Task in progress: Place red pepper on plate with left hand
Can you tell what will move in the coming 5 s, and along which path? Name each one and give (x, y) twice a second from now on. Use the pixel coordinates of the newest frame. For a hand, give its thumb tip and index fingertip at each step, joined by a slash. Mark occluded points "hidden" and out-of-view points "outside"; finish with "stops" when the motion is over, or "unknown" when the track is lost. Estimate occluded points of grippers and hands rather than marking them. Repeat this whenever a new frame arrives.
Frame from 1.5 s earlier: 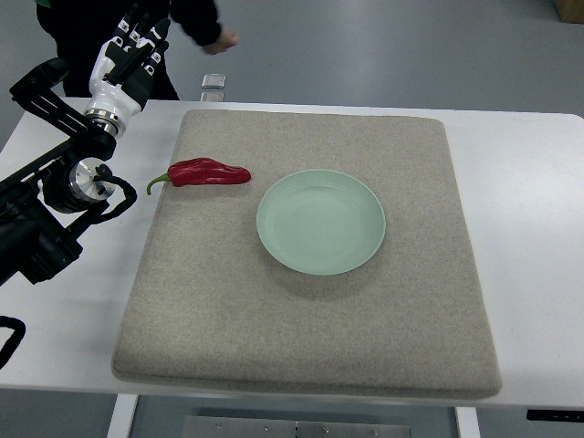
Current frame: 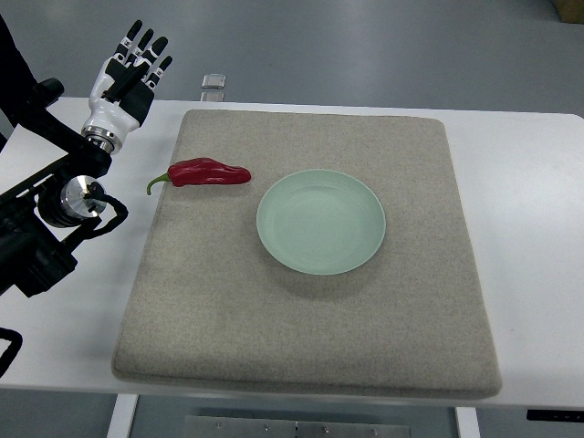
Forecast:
white and black robot hand: (165, 38)/(140, 21) (166, 42)/(140, 25) (171, 48)/(144, 27) (187, 76)/(168, 36) (204, 105)/(192, 45) (216, 134)/(214, 60) (209, 165)/(226, 93) (209, 172)/(231, 107) (206, 184)/(232, 129) (206, 184)/(230, 142) (202, 182)/(224, 148)

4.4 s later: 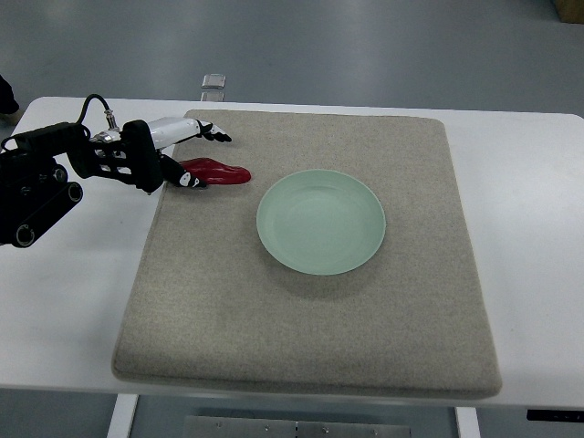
red pepper: (205, 172) (205, 172) (205, 172) (205, 172) (205, 173) (211, 172) (256, 161) (299, 182) (324, 209) (330, 215) (333, 211)
white and black robot hand: (207, 185)/(231, 141) (202, 182)/(224, 147) (203, 181)/(223, 151) (204, 181)/(222, 155) (205, 180)/(220, 161) (215, 177)/(226, 161) (257, 167)/(272, 150) (298, 189)/(316, 175) (323, 215)/(341, 203) (325, 223)/(349, 204) (313, 227)/(366, 176)

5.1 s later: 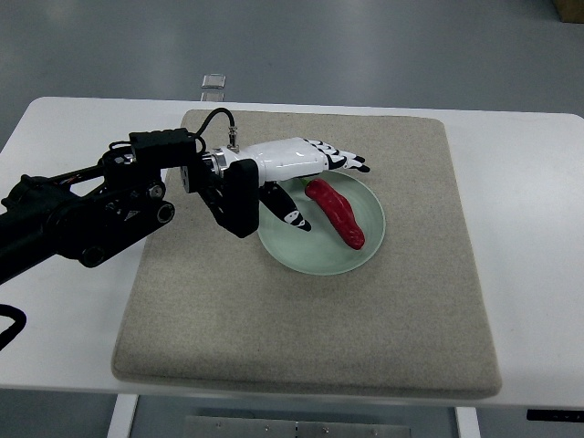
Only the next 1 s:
white and black robot hand: (310, 228)/(370, 170) (263, 108)/(254, 32) (201, 55)/(164, 13)

